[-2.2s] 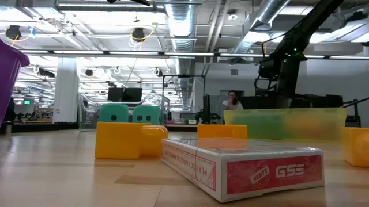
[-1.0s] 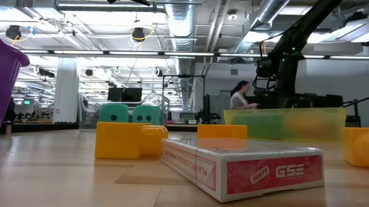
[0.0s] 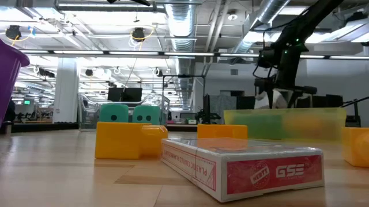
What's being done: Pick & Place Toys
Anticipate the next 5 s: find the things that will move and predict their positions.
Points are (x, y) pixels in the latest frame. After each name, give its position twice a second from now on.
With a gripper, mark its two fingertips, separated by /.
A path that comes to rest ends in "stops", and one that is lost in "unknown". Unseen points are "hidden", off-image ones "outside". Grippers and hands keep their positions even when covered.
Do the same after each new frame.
yellow toy block: (130, 141) (130, 141) (130, 141) (130, 141) (130, 141) (130, 141) (130, 141) (130, 141) (130, 141) (128, 141) (159, 94)
robot's left gripper: (151, 5)/outside (152, 4)/outside (152, 3)/outside outside outside outside (192, 31)/outside (152, 104)/(134, 100) (138, 136)/(114, 140) (140, 139)/(123, 141) (150, 121)/(145, 121)
robot's right gripper: (271, 112)/(285, 114) (260, 80)/(272, 86) (262, 36)/(271, 47) (272, 9)/(276, 25) outside/(275, 15) outside outside outside outside outside outside

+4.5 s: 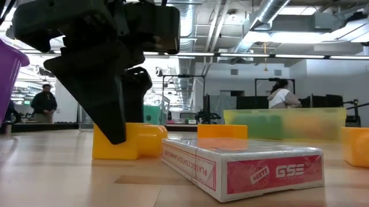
yellow toy block: (128, 141) (159, 94) (180, 59) (189, 41) (191, 28) (200, 29) (213, 37) (226, 46) (238, 61) (247, 81) (257, 102)
robot's left gripper: (140, 139)/(123, 141) (150, 121)/(145, 121) (178, 51)/(185, 48) (185, 40)/(192, 39) (188, 33)/(194, 30) (190, 24)/(197, 19) (192, 21)/(200, 15) (179, 22)/(189, 12) (160, 18)/(169, 7) (156, 21)/(165, 11) (156, 21)/(165, 11)
robot's right gripper: outside outside outside outside/(234, 19) (195, 14)/(203, 35) (185, 10)/(194, 32) (187, 17)/(192, 29) (208, 40)/(214, 49) (244, 65)/(250, 70) (251, 90)/(259, 95) (250, 107)/(258, 112)

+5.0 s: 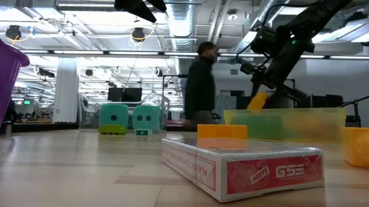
robot's left gripper: (156, 21)/(165, 11) (156, 21)/(166, 11) (156, 21)/(166, 11) (156, 21)/(166, 10) (155, 22)/(166, 10) (142, 49)/(162, 35) (129, 97)/(155, 95) (133, 111)/(158, 111) (132, 127)/(157, 128) (134, 136)/(158, 137) (140, 138)/(151, 138)
robot's right gripper: (250, 107)/(258, 112) (244, 103)/(254, 110) (244, 103)/(255, 111) (241, 97)/(255, 107) (244, 44)/(252, 59) (253, 21)/(258, 39) (253, 20)/(258, 38) (253, 19)/(258, 37) stops

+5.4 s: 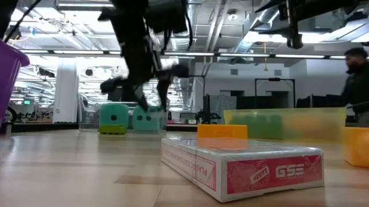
small pale blue brick: (156, 113) (192, 34) hidden hidden hidden hidden hidden (282, 47) (314, 81) (328, 97) hidden
robot's left gripper: (151, 116)/(163, 114) (199, 25)/(205, 11) outside outside outside outside outside outside outside outside outside
robot's right gripper: (254, 14)/(258, 34) outside/(258, 14) outside outside outside outside outside (281, 65)/(283, 67) (310, 84)/(314, 85) (325, 100)/(330, 100) (325, 108)/(330, 109)

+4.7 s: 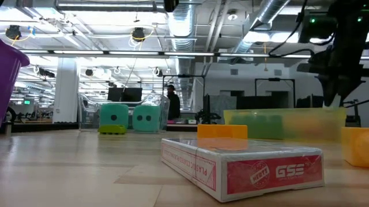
robot's left gripper: outside outside outside outside (115, 59)/(132, 52) (103, 95)/(105, 95) (103, 115)/(104, 115) (108, 116)/(108, 116) (112, 127)/(112, 127) (113, 131)/(113, 131) (108, 123)/(108, 123)
robot's right gripper: (329, 106)/(334, 106) (323, 108)/(331, 109) (315, 102)/(326, 104) (297, 76)/(307, 83) (297, 64)/(305, 72) stops

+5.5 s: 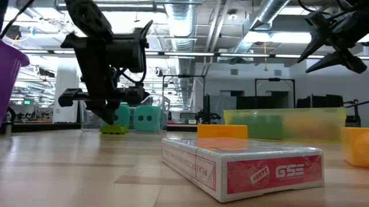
lime green brick: (114, 129) (118, 128) (119, 128) (119, 128) (120, 128) (120, 128) (120, 128) (120, 128) (125, 128) (128, 130) (121, 131)
robot's left gripper: (111, 124)/(111, 124) (112, 135)/(112, 135) (92, 111)/(92, 111) (110, 118)/(110, 118) (114, 129)/(114, 129) (116, 98)/(116, 98) (119, 114)/(119, 114) (119, 119)/(119, 119) (123, 122)/(123, 122) (127, 108)/(127, 108) (148, 30)/(148, 27)

